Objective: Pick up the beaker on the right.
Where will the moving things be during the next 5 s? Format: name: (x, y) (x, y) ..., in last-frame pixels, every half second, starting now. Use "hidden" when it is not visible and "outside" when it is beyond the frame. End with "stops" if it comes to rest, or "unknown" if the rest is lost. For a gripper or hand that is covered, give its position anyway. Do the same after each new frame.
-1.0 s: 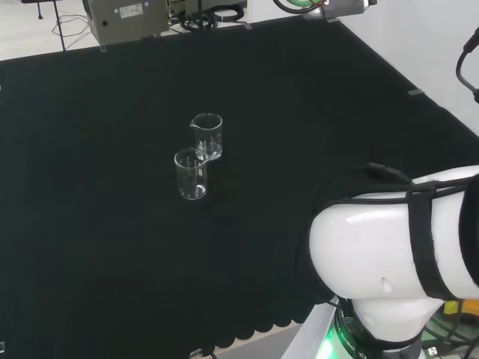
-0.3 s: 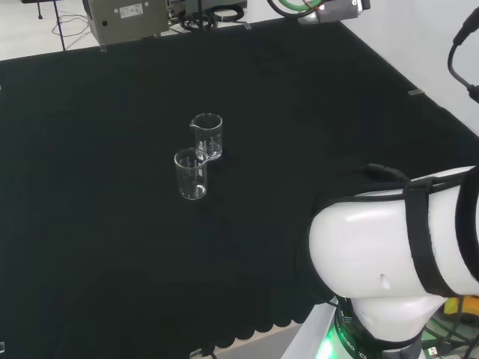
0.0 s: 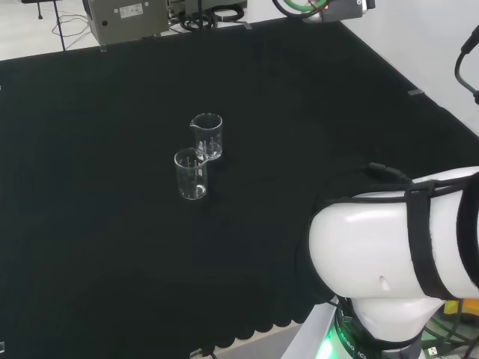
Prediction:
robot's hand: outside outside (251, 23) (244, 66) (233, 73) (212, 105) (204, 111) (209, 118) (208, 123) (204, 128) (202, 131)

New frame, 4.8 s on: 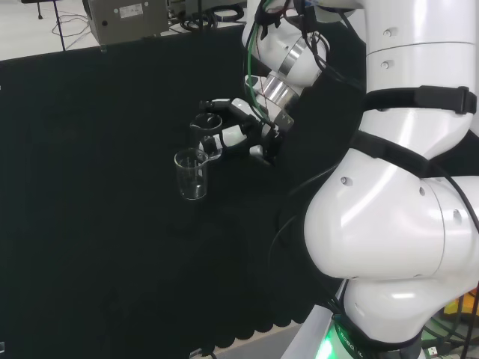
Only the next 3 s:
clear glass beaker: (207, 137) (207, 137) (207, 137) (207, 137) (208, 136) (213, 130) (225, 109)
robot's hand: (203, 130) (200, 131) (197, 130) (197, 134) (197, 134) (200, 127) (211, 101)

